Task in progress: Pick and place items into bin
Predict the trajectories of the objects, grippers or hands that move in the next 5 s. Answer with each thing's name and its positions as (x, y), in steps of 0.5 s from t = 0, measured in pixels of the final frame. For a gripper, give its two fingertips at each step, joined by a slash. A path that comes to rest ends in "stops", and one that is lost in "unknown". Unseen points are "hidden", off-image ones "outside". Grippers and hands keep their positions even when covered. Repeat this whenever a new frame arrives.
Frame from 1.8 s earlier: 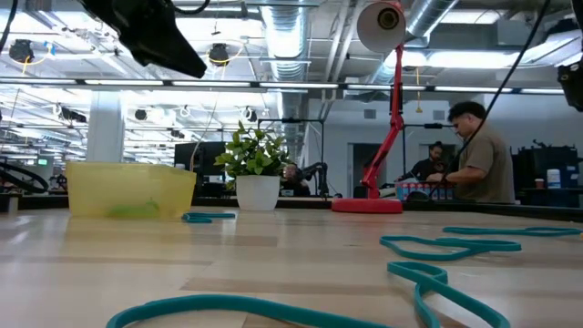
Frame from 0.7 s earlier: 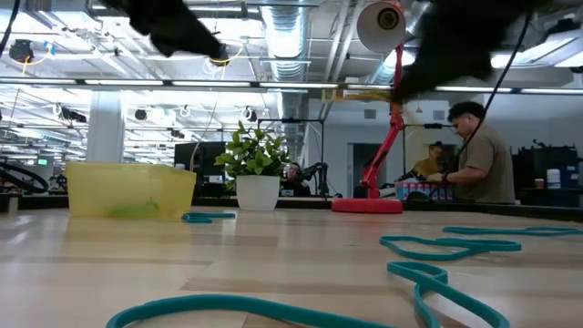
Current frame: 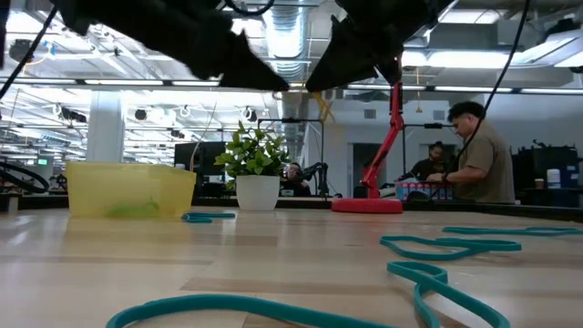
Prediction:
yellow rubber band: (326, 118) (328, 119) (329, 120) (325, 121) (290, 130) (233, 144) (196, 153) (165, 167) (157, 172) (158, 174) (161, 177)
robot's left gripper: (282, 84)/(286, 86) (292, 83)/(295, 86) (296, 99)/(298, 102) (295, 102)/(295, 102) (284, 110)/(284, 110) (223, 83)/(223, 83) (196, 90)/(196, 90) (149, 148)/(149, 148) (140, 155)/(140, 155) (134, 162)/(135, 162) (145, 157)/(152, 162)
robot's right gripper: (309, 89)/(309, 89) (310, 91)/(310, 91) (310, 91)/(310, 91) (310, 91)/(310, 91) (314, 96)/(319, 100) (318, 100)/(323, 104) (341, 136)/(346, 139) (338, 132)/(343, 135) stops

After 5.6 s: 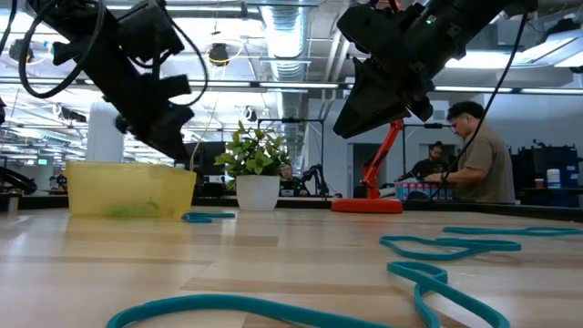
teal rubber band: (206, 217) (206, 217) (206, 217) (206, 217) (206, 217) (204, 217) (203, 217) (203, 217) (203, 217) (206, 201) (205, 123)
robot's left gripper: (181, 157)/(186, 159) (213, 137)/(214, 134) (227, 187)/(231, 187) (223, 184)/(225, 187) (216, 215)/(218, 220) (223, 214)/(223, 214) (199, 115)/(199, 115) (188, 184)/(183, 185) (204, 214)/(195, 221) (197, 217)/(196, 217) (196, 83)/(196, 83)

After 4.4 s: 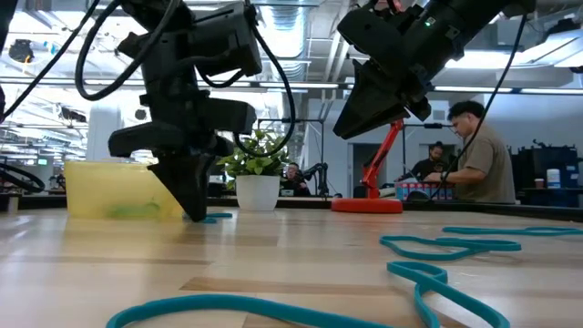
teal rubber band: (206, 217) (205, 139) (152, 140) (138, 170) (140, 193) (141, 206) (141, 206) (141, 206) (137, 207) (133, 207) (129, 208)
robot's left gripper: (196, 225)/(195, 225) (210, 100)/(210, 100) (138, 100)/(138, 100) (141, 146)/(141, 146) (144, 145)/(147, 148) (142, 152)/(145, 155) (145, 160)/(148, 162) (147, 167)/(150, 168) (153, 171)/(154, 171) (156, 167)/(156, 167) (159, 157)/(159, 157)

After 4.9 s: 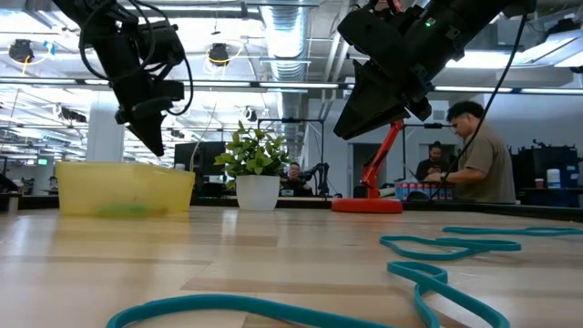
teal rubber band: (129, 208) (129, 208) (129, 208) (132, 208) (136, 208) (148, 207) stops
translucent yellow bin: (125, 189) (125, 189) (125, 189) (127, 189) (131, 189) (141, 190) stops
robot's left gripper: (160, 155)/(160, 155) (162, 157)/(165, 157) (160, 158)/(164, 159) (160, 177)/(163, 179) (154, 158)/(158, 162) (154, 171)/(158, 176) (158, 174)/(158, 174) (154, 177)/(154, 177) (149, 170)/(153, 174) (136, 181)/(143, 186) (145, 180)/(153, 184)

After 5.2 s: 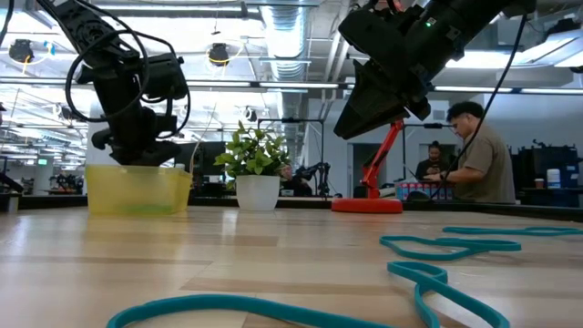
yellow rubber band: hidden hidden hidden (160, 180) (152, 167) (146, 167) hidden hidden hidden hidden hidden
teal rubber band: (148, 207) (144, 207) (159, 206) (167, 206) stops
translucent yellow bin: (138, 190) (137, 190) (150, 190) (158, 190) stops
robot's left gripper: (145, 181)/(153, 185) (140, 178)/(149, 182) (144, 199)/(153, 205) (161, 183)/(162, 183) (160, 148)/(160, 148) (152, 153)/(152, 153) (141, 173)/(145, 176) (192, 111)/(196, 109) (188, 56)/(187, 46) (168, 17)/(163, 5) (162, 4)/outside
robot's right gripper: (337, 134)/(342, 137) (337, 134)/(342, 137) (337, 134)/(342, 137) (336, 135)/(341, 137) (336, 135)/(341, 137) (336, 135)/(341, 137) (337, 135)/(341, 138) (349, 145)/(353, 148) (484, 193)/(484, 192) (500, 224)/(499, 221) (498, 250)/(496, 248)

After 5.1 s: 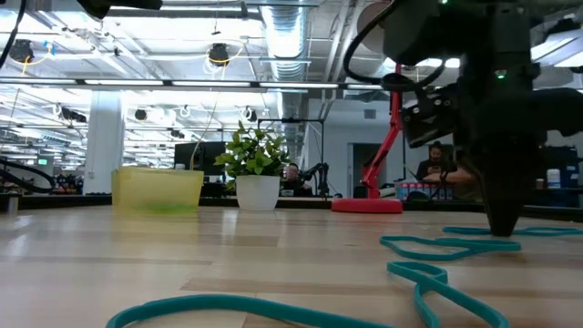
teal rubber band: (513, 231) (501, 230) (501, 230) (434, 224) (367, 218) (265, 157) (208, 130) (176, 148) (161, 197) (163, 202) (164, 204)
robot's left gripper: (161, 4)/outside (161, 7)/outside (159, 9)/outside (158, 12)/(154, 3) (158, 13)/(154, 4) (160, 10)/(162, 6) outside outside outside (141, 22)/(135, 15) outside
robot's right gripper: (497, 250)/(497, 250) (464, 205)/(463, 205) (506, 243)/(493, 235) (494, 242)/(485, 240) (371, 207)/(371, 207) (228, 112)/(228, 112) (203, 57)/(203, 57) (167, 114)/(167, 114) (157, 134)/(164, 136) (247, 60)/(249, 72) outside

